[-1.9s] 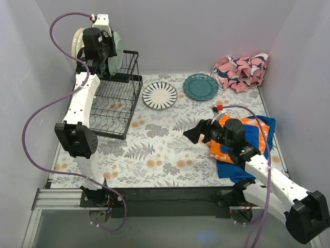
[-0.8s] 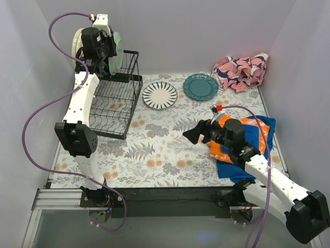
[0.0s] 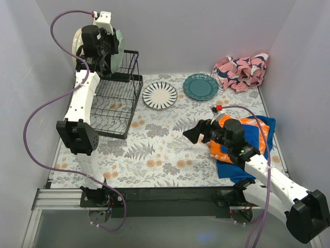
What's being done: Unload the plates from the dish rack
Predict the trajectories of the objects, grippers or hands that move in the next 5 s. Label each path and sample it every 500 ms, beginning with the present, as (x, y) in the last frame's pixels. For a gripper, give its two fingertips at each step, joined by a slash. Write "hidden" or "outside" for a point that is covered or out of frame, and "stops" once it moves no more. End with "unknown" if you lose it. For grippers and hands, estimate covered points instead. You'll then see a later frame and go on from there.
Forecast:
light green flower plate: (117, 52) (119, 51) (120, 51) (121, 51) (121, 51) (121, 51) (121, 51) (124, 51) (134, 53) (151, 64) (169, 88)
robot's left gripper: (117, 42)/(120, 42) (127, 43)/(128, 43) (127, 43)/(129, 43) (127, 43)/(129, 43) (127, 43)/(129, 43) (128, 43)/(129, 43) (127, 42)/(129, 43) (130, 42)/(132, 42) (143, 43)/(145, 43) (162, 57)/(163, 58) (177, 93)/(178, 95)
robot's right gripper: (183, 132)/(194, 128) (183, 132)/(194, 128) (183, 132)/(194, 128) (183, 133)/(194, 129) (182, 133)/(194, 129) (182, 133)/(193, 129) (182, 133)/(193, 129) (182, 134)/(193, 129) (181, 134)/(192, 130) (184, 128)/(197, 125) (211, 97)/(221, 102)

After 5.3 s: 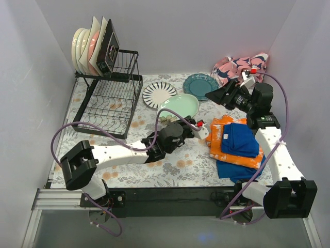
light green flower plate: (178, 108) (182, 113) (180, 116) (179, 116) (192, 105) (233, 86) (236, 91) (237, 96) (235, 98) stops
robot's left gripper: (189, 115)/(190, 117) (195, 122)/(195, 124) (192, 125)/(192, 126) (190, 124)/(194, 132) (188, 130)/(196, 140) (177, 140)/(189, 150) (167, 137)/(180, 146) (167, 137)/(179, 145) stops
robot's right gripper: (205, 95)/(214, 99) (196, 109)/(204, 112) (195, 116)/(196, 116) (194, 115)/(194, 115) (206, 107)/(206, 107) (251, 92)/(251, 92) (252, 97)/(252, 97) (248, 105)/(248, 105) (247, 105)/(249, 109) (249, 104)/(251, 109) (248, 104)/(248, 104)

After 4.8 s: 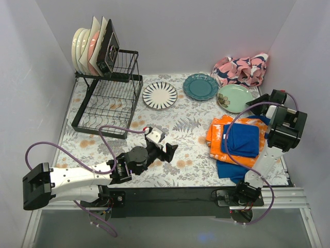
robot's right gripper: (248, 103)/(249, 107) (247, 105)/(247, 105) (247, 108)/(247, 108) (249, 110)/(251, 114) (246, 97)/(249, 99) (227, 92)/(229, 93) (226, 106)/(228, 106) (227, 109)/(229, 110) (221, 101)/(224, 101) (219, 104)/(223, 103) (222, 104)/(222, 104)

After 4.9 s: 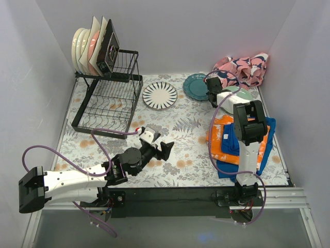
robot's left gripper: (161, 134)/(174, 141) (161, 134)/(174, 142) (160, 134)/(173, 141) (166, 125)/(180, 133) (137, 69)/(156, 70) (99, 47)/(114, 43) (104, 53)/(116, 52) (107, 53)/(112, 52) (109, 51)/(111, 51) (110, 49)/(112, 50) (111, 45)/(113, 45)
robot's right gripper: (221, 105)/(223, 104) (223, 108)/(223, 108) (218, 110)/(223, 108) (196, 104)/(212, 102) (190, 131)/(201, 129) (190, 127)/(201, 124) stops

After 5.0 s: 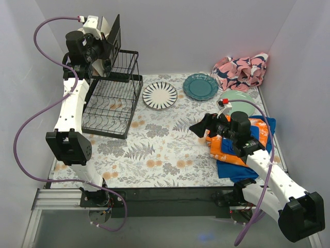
square floral plate with black underside: (112, 45) (112, 45) (114, 45) (122, 45) (134, 46) (145, 47) (155, 59) (168, 92) (174, 112) (174, 122) (177, 127)
robot's left gripper: (111, 45)/(113, 45) (111, 41)/(113, 42) (113, 40)/(115, 41) (120, 38)/(122, 39) (133, 43)/(135, 44) (139, 45)/(141, 46) (158, 63)/(160, 65) (175, 95)/(176, 97) (178, 116)/(180, 118) (184, 131)/(185, 132) (190, 133)/(191, 135)
robot's right gripper: (190, 127)/(201, 124) (190, 127)/(201, 124) (189, 127)/(200, 124) (189, 128)/(200, 125) (189, 128)/(200, 125) (189, 127)/(200, 125) (191, 121)/(203, 123) (195, 110)/(204, 115) (205, 108)/(215, 115) (220, 109)/(233, 116) (222, 110)/(235, 116)

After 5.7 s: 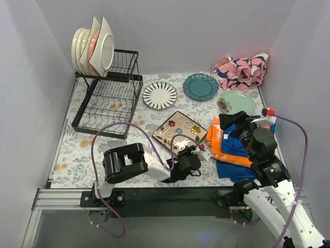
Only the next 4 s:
square floral plate with black underside: (180, 133) (180, 135) (180, 137) (180, 137) (181, 133) (183, 128) (184, 126) stops
robot's left gripper: (188, 148)/(191, 152) (189, 152)/(198, 161) (176, 143)/(186, 151) (141, 130)/(151, 134) (135, 132)/(145, 135) (135, 132)/(146, 134) (135, 131)/(146, 134) (133, 131)/(143, 133) (131, 131)/(141, 133)
robot's right gripper: (220, 114)/(234, 121) (207, 129)/(221, 135) (191, 143)/(202, 145) (167, 157)/(175, 152) (174, 162)/(177, 159) (182, 150)/(185, 148) (176, 152)/(180, 150) (161, 151)/(164, 149) (153, 141)/(156, 139)

